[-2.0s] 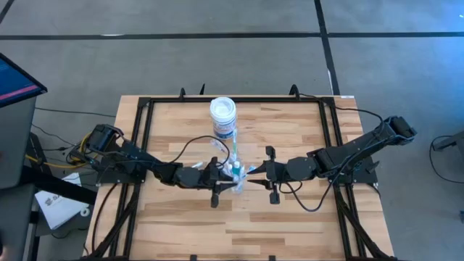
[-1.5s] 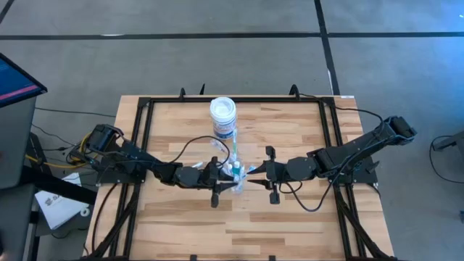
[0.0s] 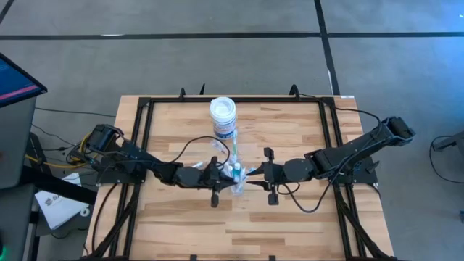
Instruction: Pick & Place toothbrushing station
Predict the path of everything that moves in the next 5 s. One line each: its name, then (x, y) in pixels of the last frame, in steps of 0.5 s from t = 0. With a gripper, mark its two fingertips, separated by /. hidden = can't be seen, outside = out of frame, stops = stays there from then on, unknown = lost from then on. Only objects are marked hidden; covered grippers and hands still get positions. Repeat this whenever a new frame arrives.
robot's left gripper: (237, 182)/(237, 182) (236, 183)/(236, 183) (236, 182)/(236, 184) (235, 179)/(236, 186) (235, 175)/(235, 183) (228, 174)/(228, 182) (209, 172)/(210, 179) (197, 169)/(199, 175) (194, 165)/(196, 170) (189, 161)/(193, 167) (189, 163)/(193, 168)

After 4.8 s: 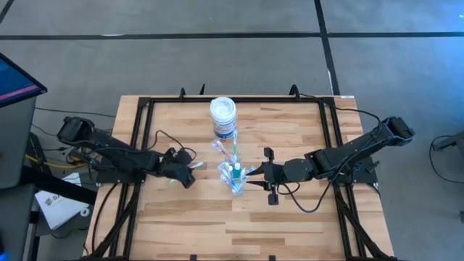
green and white toothbrush: (186, 173) (186, 173) (188, 174) (189, 174) (193, 171) (200, 174) (206, 176) (216, 175) (229, 174) (236, 174) (239, 173)
robot's left gripper: (190, 163)/(194, 168) (191, 165)/(195, 170) (194, 169)/(195, 170) (196, 169)/(196, 169) (200, 165)/(200, 165) (205, 169)/(205, 169) (211, 170)/(211, 171) (220, 173)/(220, 174) (236, 172)/(236, 173) (239, 170)/(239, 171) (245, 169)/(246, 170)
robot's right gripper: (247, 182)/(247, 176) (247, 182)/(247, 176) (247, 182)/(247, 176) (247, 182)/(247, 176) (247, 182)/(247, 176) (245, 180)/(245, 174) (240, 172)/(240, 166) stops

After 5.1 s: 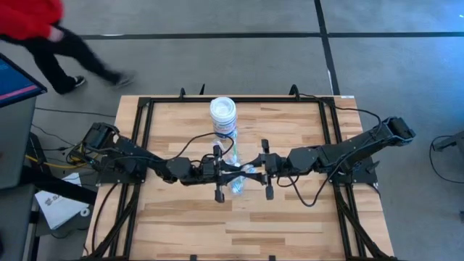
green and white toothbrush: (240, 173) (239, 174) (240, 174) (243, 172) (242, 167) (237, 160) (233, 154) stops
robot's left gripper: (245, 169)/(245, 170) (245, 169)/(245, 170) (245, 168)/(245, 170) (239, 175)/(239, 178) (237, 184)/(237, 187) stops
robot's right gripper: (240, 174)/(240, 168) (240, 172)/(240, 171) (240, 171)/(240, 171) (242, 170)/(242, 169) (242, 155)/(242, 155) (241, 141)/(241, 141) (234, 143)/(234, 143) (231, 146)/(231, 146) (233, 146)/(233, 145) (236, 146)/(236, 146) (234, 148)/(234, 148)

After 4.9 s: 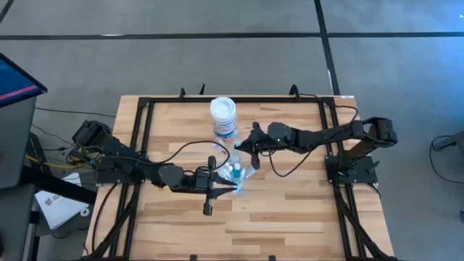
robot's left gripper: (238, 185)/(238, 188) (238, 185)/(238, 188) (238, 185)/(238, 188) (238, 185)/(238, 188) (238, 185)/(238, 188) (238, 185)/(238, 188) (238, 185)/(238, 188) (238, 185)/(238, 188) (238, 183)/(238, 186) (230, 175)/(230, 178) (206, 163)/(206, 165)
robot's right gripper: (235, 147)/(235, 147) (230, 150)/(230, 150) (230, 152)/(230, 150) (230, 152)/(230, 149) (232, 148)/(232, 145) (232, 154)/(232, 146) (231, 153)/(232, 143) (233, 148)/(233, 138) (241, 143)/(241, 133) (254, 153)/(253, 142) (270, 157)/(269, 146)

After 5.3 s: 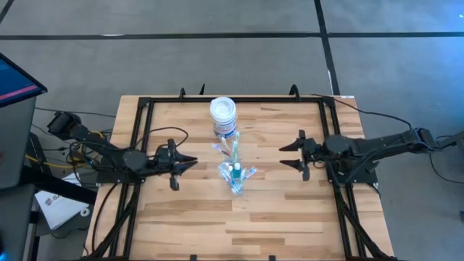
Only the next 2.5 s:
robot's right gripper: (279, 161)/(278, 150) (287, 165)/(286, 155) stops

